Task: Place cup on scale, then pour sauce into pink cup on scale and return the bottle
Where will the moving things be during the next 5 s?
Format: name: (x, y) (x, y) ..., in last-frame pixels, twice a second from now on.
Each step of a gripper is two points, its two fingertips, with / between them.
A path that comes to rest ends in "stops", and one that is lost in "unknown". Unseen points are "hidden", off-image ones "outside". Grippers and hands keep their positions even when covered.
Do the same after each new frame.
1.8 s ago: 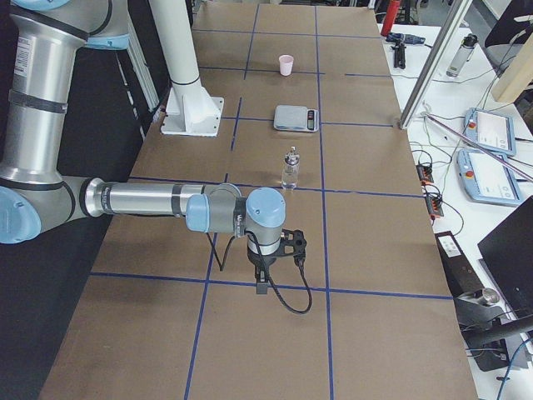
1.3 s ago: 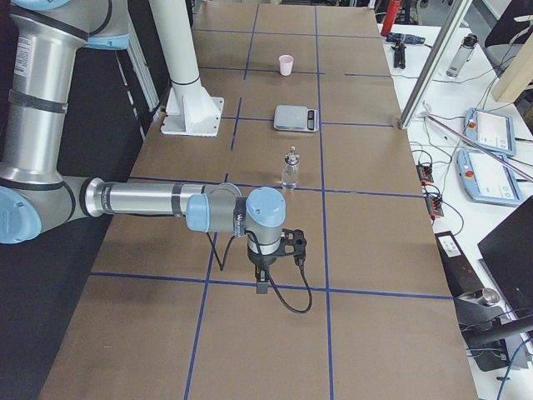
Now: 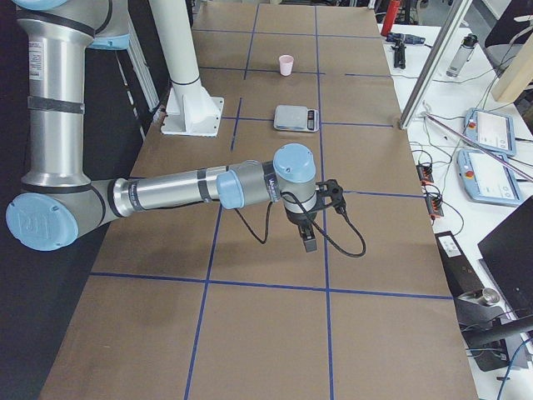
pink cup: (286, 65) (286, 65) (286, 65) (286, 65) (286, 65) (285, 65) (284, 64) (285, 67) (292, 81) (299, 96) (299, 101)
left gripper: (311, 251)/(311, 247) (308, 250)/(307, 246) (304, 250)/(303, 246) (300, 252)/(299, 248) (297, 254)/(296, 250) (295, 255)/(294, 251) stops
right gripper: outside outside (309, 29)/(310, 27) (299, 42)/(300, 39) (290, 54)/(291, 51) (286, 57)/(287, 54) (284, 57)/(285, 54) (285, 59)/(285, 57) (292, 73)/(292, 71) (299, 87)/(299, 85) (299, 92)/(299, 90)

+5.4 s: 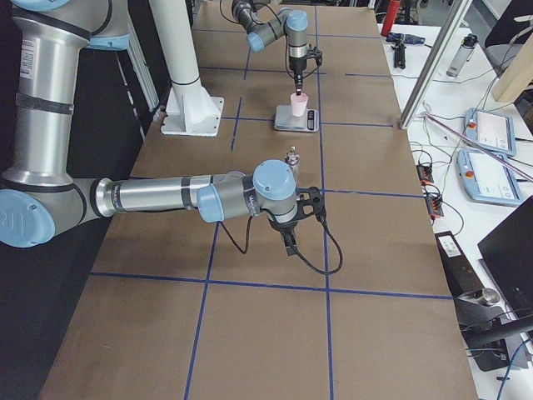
left gripper: (292, 255)/(292, 251) (294, 252)/(293, 248) (295, 250)/(294, 246) (296, 236)/(296, 231) (298, 209)/(298, 202) (286, 180)/(288, 171) (270, 151)/(275, 141) (268, 157)/(271, 141) (266, 164)/(267, 141) (267, 168)/(268, 145) (268, 172)/(269, 149)
right gripper: (299, 96)/(299, 93) (296, 94)/(296, 91) (294, 93)/(294, 89) (297, 77)/(297, 73) (308, 43)/(309, 39) outside outside outside outside outside outside

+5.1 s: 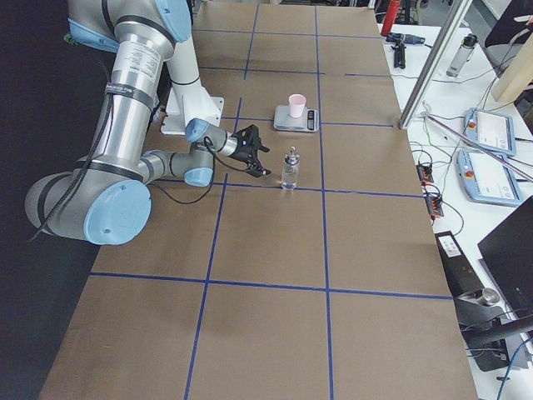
left gripper: (268, 173)/(269, 150) (270, 177)/(270, 155) (271, 180)/(271, 159) (274, 182)/(273, 162) (276, 183)/(276, 164) (279, 187)/(280, 167) (284, 186)/(284, 167) (289, 186)/(288, 167) (293, 186)/(292, 167) stops

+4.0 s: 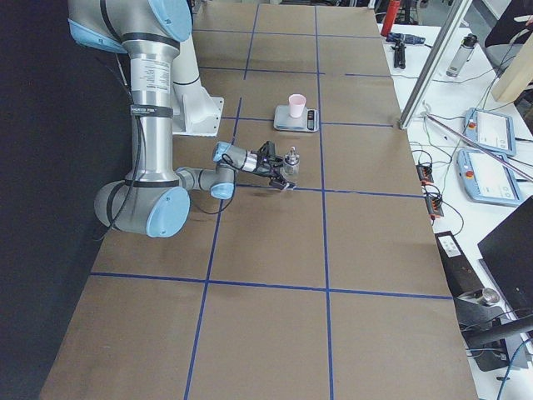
clear glass sauce bottle: (291, 170) (291, 170) (291, 170) (291, 170) (291, 169) (291, 168) (292, 167) (293, 164) (293, 156) (294, 145) (295, 134)
left gripper: (293, 186)/(291, 167) (294, 185)/(292, 167) (295, 184)/(293, 168) (296, 183)/(294, 168) (297, 181)/(295, 167) (298, 179)/(296, 166) (299, 176)/(298, 165) (300, 173)/(299, 162) (301, 163)/(299, 153) (302, 150)/(300, 141) (303, 137)/(300, 129)

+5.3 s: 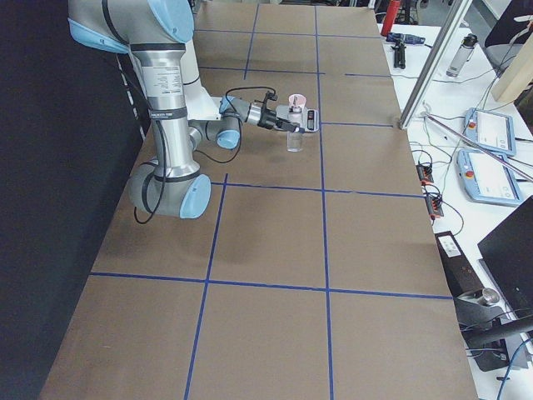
clear glass sauce bottle: (295, 128) (297, 120) (299, 111) (301, 109) (303, 109) (304, 108) (305, 108) (306, 108) stops
left gripper: (303, 130)/(301, 123) (305, 121)/(302, 114) (308, 112)/(304, 106) (309, 107)/(306, 105) (311, 105)/(308, 105) (313, 103)/(309, 106) (313, 101)/(310, 107) (314, 99)/(311, 107) (315, 98)/(312, 107) stops

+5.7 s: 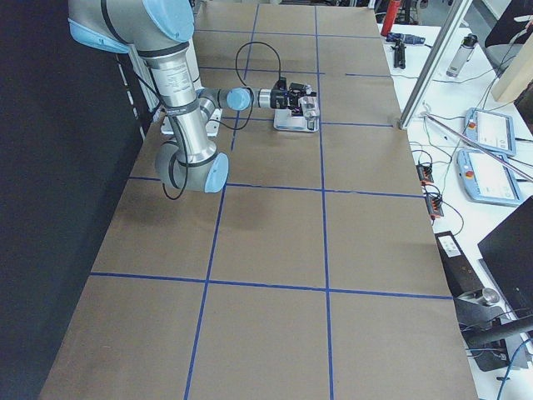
clear glass sauce bottle: (309, 104) (309, 104) (309, 103) (309, 103) (309, 103) (307, 104) (303, 105) (298, 104) (294, 102) (291, 104) (289, 106)
left gripper: (316, 94)/(314, 107) (317, 94)/(314, 107) (317, 93)/(314, 107) (317, 93)/(314, 107) (317, 93)/(314, 107) (315, 95)/(312, 106) (311, 98)/(308, 103) (307, 100)/(303, 100) (302, 103)/(299, 98) (300, 109)/(297, 101) (297, 113)/(296, 103)

